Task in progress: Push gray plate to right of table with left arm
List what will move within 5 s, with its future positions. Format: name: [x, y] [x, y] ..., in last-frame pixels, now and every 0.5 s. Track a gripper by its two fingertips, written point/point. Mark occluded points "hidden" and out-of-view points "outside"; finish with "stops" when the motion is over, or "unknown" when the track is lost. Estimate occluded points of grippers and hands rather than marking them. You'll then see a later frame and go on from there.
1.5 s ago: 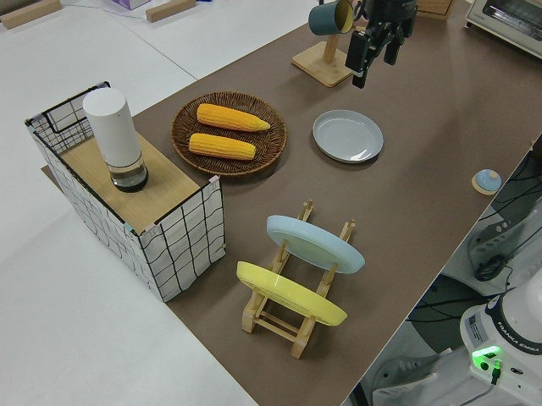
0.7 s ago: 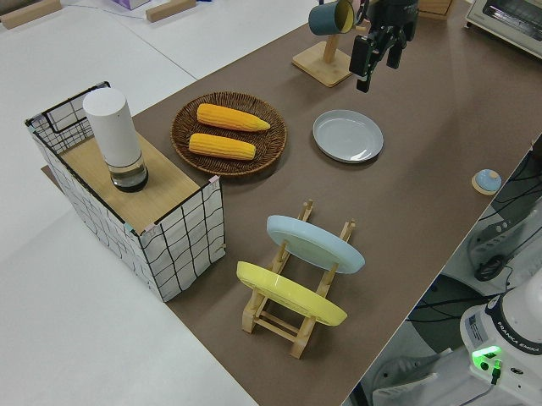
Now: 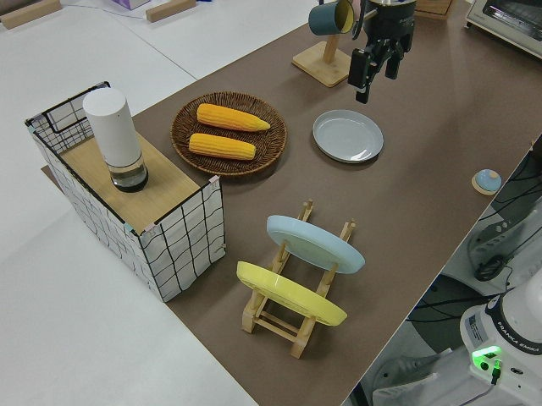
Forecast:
black robot gripper: [362, 101]/[390, 78] [355, 118]/[381, 94] [349, 134]/[371, 109] [342, 148]/[363, 123] [339, 156]/[359, 131] [336, 164]/[356, 139] [335, 168]/[354, 143] [334, 171]/[353, 147] [336, 169]/[350, 150] [339, 164]/[346, 154] [347, 157]/[350, 152]

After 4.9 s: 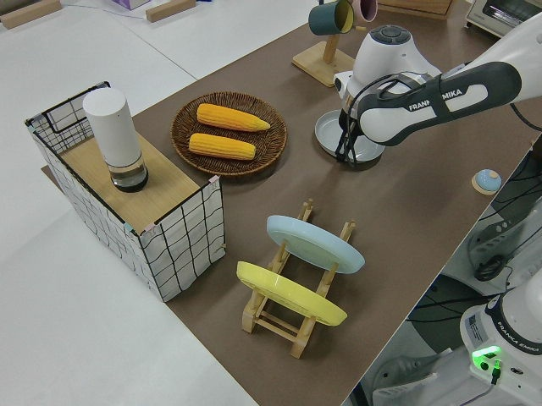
gray plate: [351, 136] [369, 123] [387, 110] [404, 98] [417, 91] [430, 84] [441, 79] [448, 77] [453, 75] stops
black robot gripper: [341, 161]/[344, 156] [363, 146]/[366, 141] [385, 131]/[388, 126] [406, 117]/[408, 113] [419, 111]/[422, 107] [432, 104]/[435, 100] [443, 100]/[445, 96] [449, 100]/[452, 94] [452, 98]/[454, 89] [446, 92]/[446, 75] [437, 80]/[437, 58]

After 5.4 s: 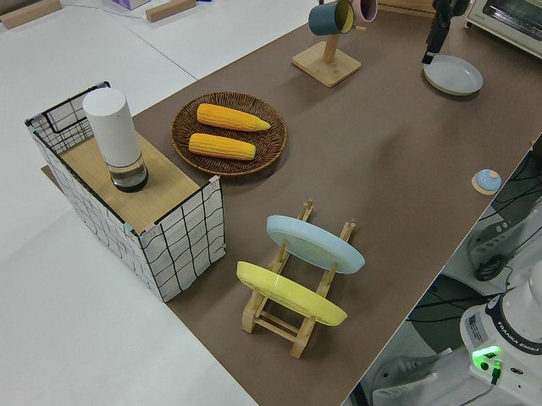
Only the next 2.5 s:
black robot gripper: [427, 63]/[429, 42] [397, 65]/[405, 43] [367, 67]/[380, 44] [340, 70]/[357, 45] [339, 77]/[361, 55] [339, 83]/[366, 64]

